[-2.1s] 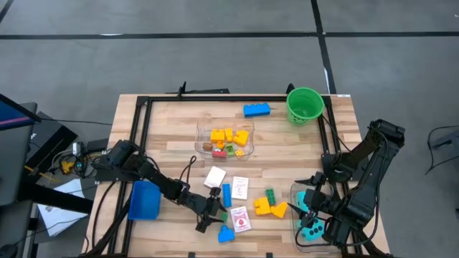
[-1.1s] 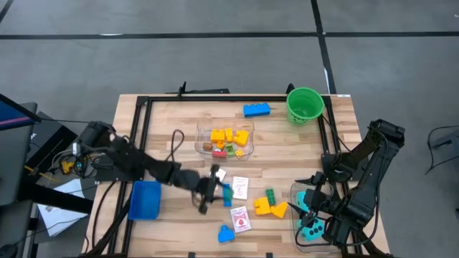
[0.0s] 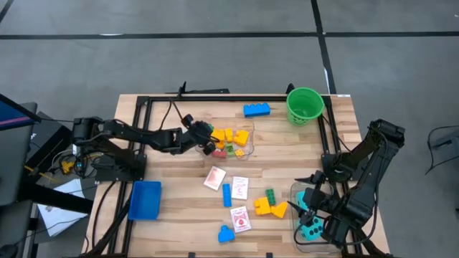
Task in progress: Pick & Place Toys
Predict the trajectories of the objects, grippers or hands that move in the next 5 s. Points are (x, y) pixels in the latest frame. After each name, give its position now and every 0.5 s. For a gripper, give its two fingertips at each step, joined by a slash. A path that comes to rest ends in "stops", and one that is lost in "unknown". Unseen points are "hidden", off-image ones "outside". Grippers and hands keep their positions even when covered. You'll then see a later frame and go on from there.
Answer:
small green square brick: (209, 128) (209, 127) (209, 127) (208, 131) (207, 135) (206, 139) stops
pink-backed card deck: (214, 178) (214, 178) (214, 178) (214, 178) (214, 178) (214, 178) (214, 178) (213, 182) (211, 188) (209, 194) (207, 192)
robot's left gripper: (208, 125)/(212, 130) (207, 125)/(211, 130) (207, 125)/(211, 130) (206, 123)/(211, 130) (206, 123)/(212, 131) (214, 146)/(217, 156) (212, 179)/(210, 196) (218, 186)/(216, 202) (212, 198)/(209, 214) (204, 203)/(202, 218) (197, 188)/(197, 203)

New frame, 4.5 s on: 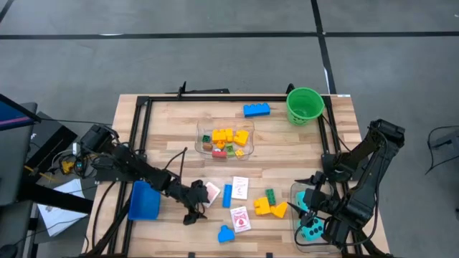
pink-backed card deck: (209, 194) (207, 192) (204, 190) (202, 188) (201, 187) (200, 186) (188, 189) (171, 194) (146, 200) (142, 201) (137, 202)
robot's left gripper: (204, 203)/(202, 218) (197, 188)/(197, 203) (193, 182)/(196, 199) (193, 183)/(197, 200) (192, 182)/(196, 196) (192, 182)/(196, 195) (192, 179)/(195, 193) (166, 189)/(165, 202) (131, 199)/(134, 209) (126, 196)/(130, 208) (127, 196)/(130, 209)

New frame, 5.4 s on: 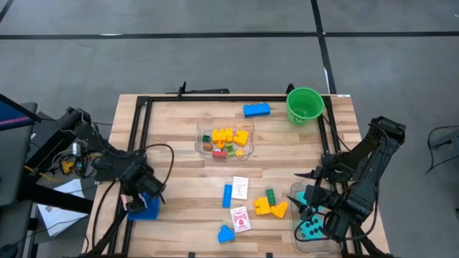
pink-backed card deck: (133, 202) (133, 201) (139, 203) (145, 205) stops
robot's left gripper: (125, 196)/(128, 210) (124, 196)/(128, 211) (124, 195)/(128, 211) (120, 197)/(124, 211) (164, 202)/(164, 209) (193, 209)/(179, 225) (222, 193)/(215, 211) (227, 177)/(224, 194) (218, 161)/(218, 178) (212, 159)/(212, 176) (212, 159)/(212, 176)
robot's right gripper: (288, 196)/(294, 175) (288, 196)/(294, 175) (288, 196)/(294, 175) (288, 196)/(294, 175) (288, 196)/(294, 175) (288, 196)/(295, 175) (288, 196)/(295, 175) (281, 188)/(290, 168) (275, 139)/(289, 124) (271, 113)/(275, 95) (263, 104)/(264, 88)

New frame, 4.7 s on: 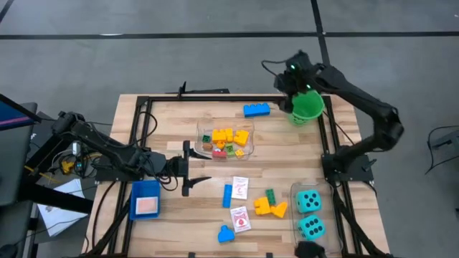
long blue four-stud block: (257, 110) (257, 110) (257, 110) (257, 110) (257, 110) (257, 111) (257, 112) (257, 113) (257, 111) (257, 108) (254, 96)
robot's right gripper: (272, 103)/(275, 86) (264, 111)/(263, 95) (261, 112)/(261, 97) (258, 112)/(258, 97) (262, 115)/(262, 100) (266, 119)/(266, 105) (263, 121)/(265, 107) (263, 119)/(265, 108) (263, 116)/(264, 109) (262, 112)/(264, 107) (259, 101)/(261, 96)

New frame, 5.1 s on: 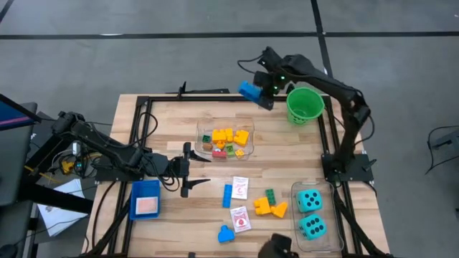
long blue four-stud block: (254, 94) (241, 117) (232, 132) (232, 134) (232, 135) (232, 136) (231, 136) (230, 142) (229, 147) stops
robot's right gripper: (258, 101)/(260, 96) (247, 122)/(246, 115) (236, 147)/(236, 140) (235, 151)/(236, 143) (236, 142)/(237, 135) (237, 142)/(238, 135) (239, 143)/(239, 136) (238, 144)/(239, 134) (239, 143)/(240, 131) (249, 161)/(253, 147) (273, 151)/(282, 139)

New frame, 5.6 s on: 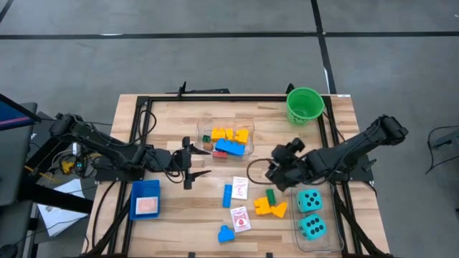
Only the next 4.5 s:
green rectangular brick: (270, 196) (270, 196) (270, 196) (271, 197) (273, 199) (272, 197) (270, 193) (266, 178) (255, 148) (241, 126)
robot's right gripper: (268, 159)/(276, 148) (259, 173)/(266, 164) (262, 185)/(270, 177) (267, 193)/(276, 186) (268, 198)/(276, 190) (270, 195)/(275, 190) (265, 191)/(268, 187) (259, 180)/(263, 175) (249, 152)/(251, 147) (235, 126)/(238, 121)

